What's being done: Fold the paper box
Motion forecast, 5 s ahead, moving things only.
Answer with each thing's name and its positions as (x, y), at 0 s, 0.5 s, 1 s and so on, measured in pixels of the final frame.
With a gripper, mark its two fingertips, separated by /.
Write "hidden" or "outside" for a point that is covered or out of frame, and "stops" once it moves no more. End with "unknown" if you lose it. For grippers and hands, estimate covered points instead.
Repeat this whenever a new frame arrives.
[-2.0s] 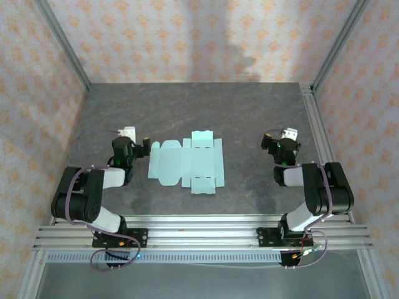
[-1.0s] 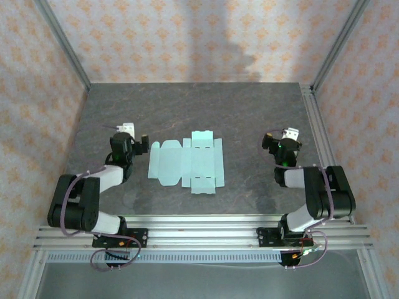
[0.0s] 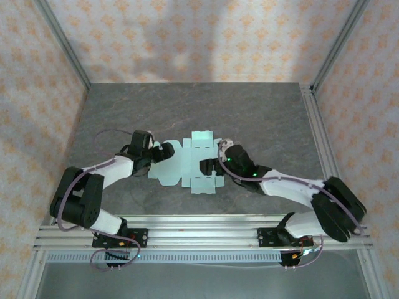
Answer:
light blue paper box: (189, 162) (189, 163) (198, 153) stops
robot's left gripper: (154, 156)/(171, 150) (154, 166)/(170, 157) (159, 175)/(176, 167) (167, 157)/(184, 151) (180, 158)/(187, 156) stops
robot's right gripper: (203, 162)/(221, 158) (199, 162)/(217, 162) (203, 139)/(222, 141) (216, 126)/(234, 131) (216, 131)/(229, 134) (218, 135)/(225, 136) (222, 136)/(225, 136) (221, 140)/(222, 140) (215, 142)/(222, 139) (232, 125)/(241, 127) (227, 136)/(228, 136)

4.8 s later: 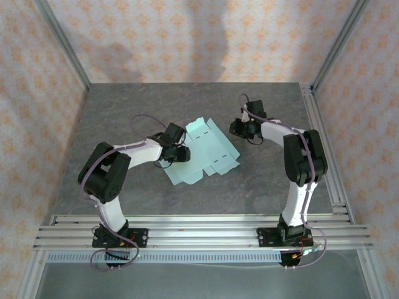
robot's right gripper: (231, 130)/(234, 131) (220, 140)/(224, 140) (219, 142)/(222, 141) (219, 142)/(223, 141) (220, 141)/(228, 139) (220, 136)/(232, 134) (223, 143)/(227, 142) (223, 144)/(223, 144) (222, 142)/(222, 142) (223, 144)/(228, 145) (227, 120)/(235, 120)

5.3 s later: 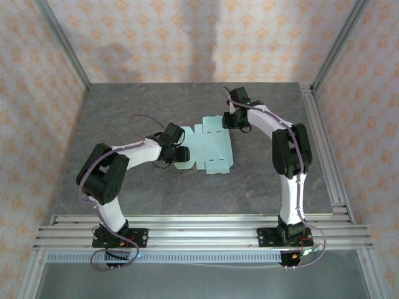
light blue paper box: (201, 146) (202, 147) (202, 147) (202, 147) (203, 146) (204, 145) (204, 145) (204, 145) (202, 142) (197, 138) (196, 139)
robot's left gripper: (176, 158)/(186, 157) (176, 158)/(186, 157) (177, 158)/(187, 157) (177, 157)/(187, 157) (178, 157)/(189, 156) (179, 156)/(189, 156) (179, 156)/(189, 156) (179, 156)/(190, 156) (176, 157)/(190, 155) (181, 120)/(199, 117) (190, 106)/(205, 104)
robot's right gripper: (226, 125)/(232, 125) (225, 126)/(228, 125) (224, 128)/(225, 127) (222, 132)/(232, 125) (226, 141)/(241, 141) (230, 147)/(234, 148) (230, 149)/(231, 149) (230, 149)/(233, 149) (230, 144)/(230, 144) (226, 134)/(226, 134) (224, 126)/(224, 126)

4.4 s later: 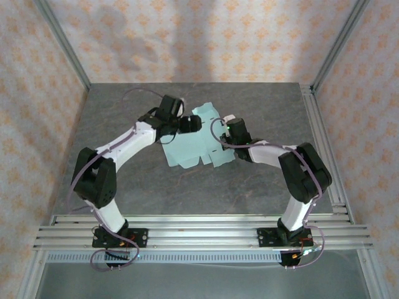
robot's left gripper: (181, 127)/(198, 124) (189, 108)/(204, 106) (196, 95)/(210, 96) (201, 106)/(214, 109) (203, 109)/(212, 109) (204, 113)/(210, 111) (207, 112)/(209, 111) (205, 114)/(211, 112) (206, 114)/(211, 112) (206, 114)/(212, 111) (199, 115)/(213, 110)
robot's right gripper: (227, 135)/(227, 135) (224, 127)/(224, 127) (222, 128)/(222, 128) stops

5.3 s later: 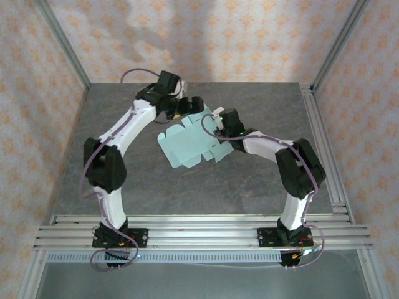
light blue paper box: (195, 138) (198, 139) (196, 140) (195, 141) (196, 141) (196, 140) (197, 141) (198, 141) (196, 148) stops
robot's left gripper: (182, 113)/(201, 108) (168, 121)/(185, 120) (178, 122)/(190, 125) (183, 125)/(193, 127) (186, 129)/(195, 131) (194, 129)/(202, 132) (193, 136)/(203, 136) (179, 126)/(194, 124) (157, 120)/(171, 114) (156, 121)/(169, 115) (154, 119)/(167, 114)
robot's right gripper: (222, 127)/(222, 127) (225, 130)/(225, 130) (222, 131)/(222, 131) (222, 131)/(222, 131) (223, 131)/(224, 131) (224, 132)/(224, 132) (224, 132)/(224, 132) (224, 133)/(225, 132) (220, 133)/(220, 133) (217, 130)/(217, 130) (211, 128)/(211, 128)

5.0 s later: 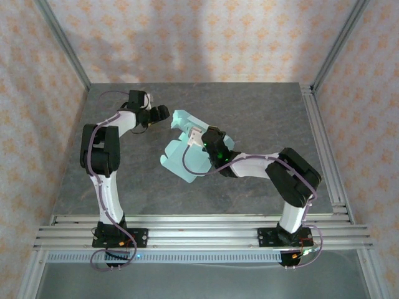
robot's left gripper: (154, 119)/(167, 114) (165, 123)/(177, 121) (167, 125)/(179, 123) (168, 125)/(179, 124) (162, 116)/(172, 113) (171, 121)/(180, 119) (173, 124)/(180, 122) (174, 126)/(182, 124) (172, 122)/(180, 120) (182, 119)/(188, 120) (183, 126)/(188, 127)

